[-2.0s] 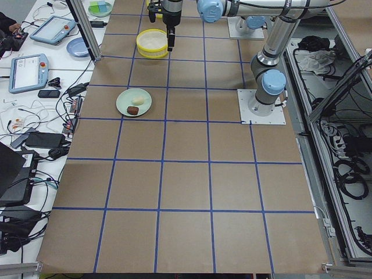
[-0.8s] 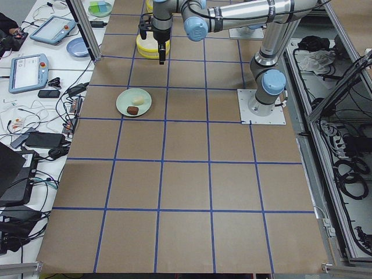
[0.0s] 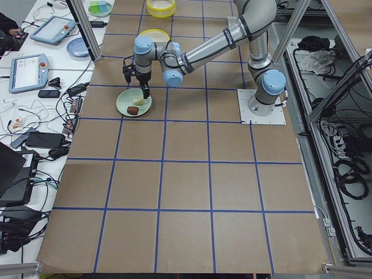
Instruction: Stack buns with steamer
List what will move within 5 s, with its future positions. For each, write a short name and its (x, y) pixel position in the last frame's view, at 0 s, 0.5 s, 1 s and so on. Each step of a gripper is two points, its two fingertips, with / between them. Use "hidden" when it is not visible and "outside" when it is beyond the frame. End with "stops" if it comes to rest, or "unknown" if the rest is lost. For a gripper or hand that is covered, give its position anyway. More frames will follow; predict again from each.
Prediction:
white bun: (138, 101) (138, 101) (138, 101) (138, 84) (139, 62) (140, 44) (146, 43) (149, 43) stops
robot's left gripper: (145, 99)/(141, 87) (142, 103)/(136, 91) (144, 106)/(137, 96) (137, 96)/(136, 94) (135, 64)/(134, 62) (144, 45)/(144, 44) (152, 44)/(152, 43) (155, 48)/(154, 41) (156, 48)/(153, 35) (155, 44)/(152, 31) (151, 44)/(150, 31)

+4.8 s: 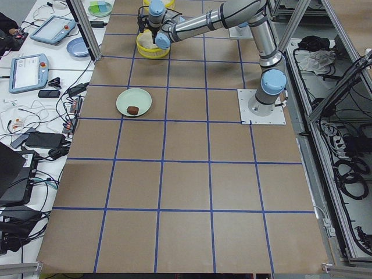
brown bun: (133, 110) (133, 110) (133, 110) (133, 110) (133, 110) (133, 110) (133, 108) (133, 99) (132, 82) (133, 64) (142, 45)
yellow steamer tier: (160, 0) (157, 9) (155, 18) (153, 26) (153, 30) (154, 33) stops
robot's left gripper: (154, 43)/(152, 29) (142, 57)/(142, 44) (132, 86)/(134, 73) (129, 111)/(132, 100) (127, 116)/(130, 105) (130, 115)/(131, 103) (131, 114)/(131, 106) (129, 107)/(129, 104) (127, 89)/(127, 87) (129, 66)/(129, 64) (138, 42)/(137, 40)
robot's right gripper: outside outside (154, 5)/(154, 4) (157, 16)/(157, 16) (159, 20)/(159, 20) (159, 23)/(159, 22) (158, 25)/(158, 24) (157, 25)/(157, 24) (157, 25)/(157, 24) (156, 26)/(157, 23) (157, 14)/(159, 7)

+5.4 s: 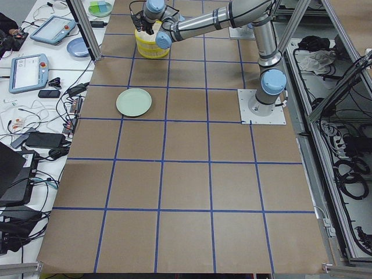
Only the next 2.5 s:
brown bun: (149, 30) (151, 29) (154, 28) (156, 27) hidden hidden
robot's left gripper: (145, 31)/(144, 29) (152, 36)/(148, 27) (153, 32)/(147, 18) (146, 41)/(144, 26) (145, 58)/(146, 45) (157, 65)/(158, 52)

